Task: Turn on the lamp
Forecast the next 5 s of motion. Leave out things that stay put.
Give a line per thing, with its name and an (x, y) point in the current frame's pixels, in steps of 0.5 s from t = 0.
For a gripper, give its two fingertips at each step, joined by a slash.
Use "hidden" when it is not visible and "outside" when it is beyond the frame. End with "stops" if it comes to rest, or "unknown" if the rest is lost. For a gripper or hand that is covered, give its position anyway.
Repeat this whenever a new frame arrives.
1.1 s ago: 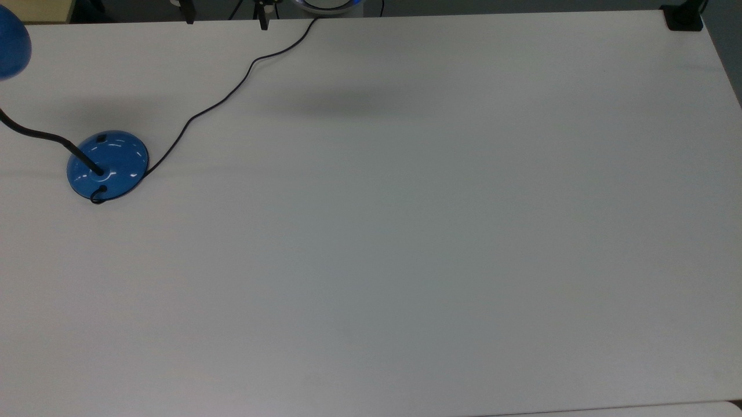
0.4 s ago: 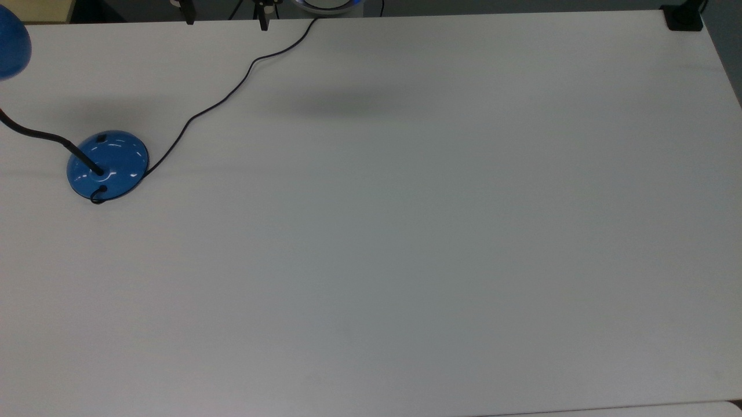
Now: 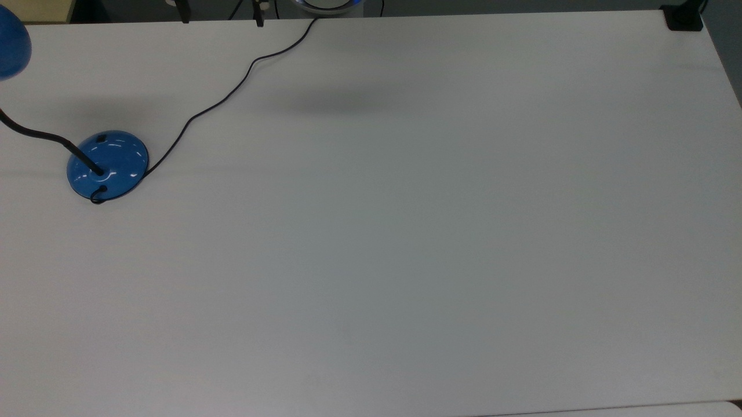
gripper: (183, 18)/(253, 23) outside (143, 50)/(189, 41) (159, 81)/(160, 81) (129, 108)/(130, 108) (109, 123)/(110, 123) (99, 132)/(99, 132) (96, 140)/(96, 140) (95, 142)/(95, 143) (93, 143)/(94, 143) (107, 113)/(108, 113)

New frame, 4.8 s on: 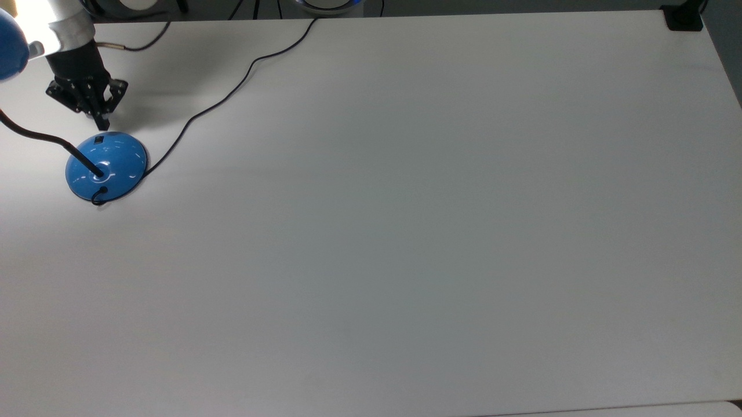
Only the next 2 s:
gripper: (103, 132)/(104, 132) (114, 81)/(115, 81) (140, 3)/(140, 3) outside (183, 20)/(230, 29)

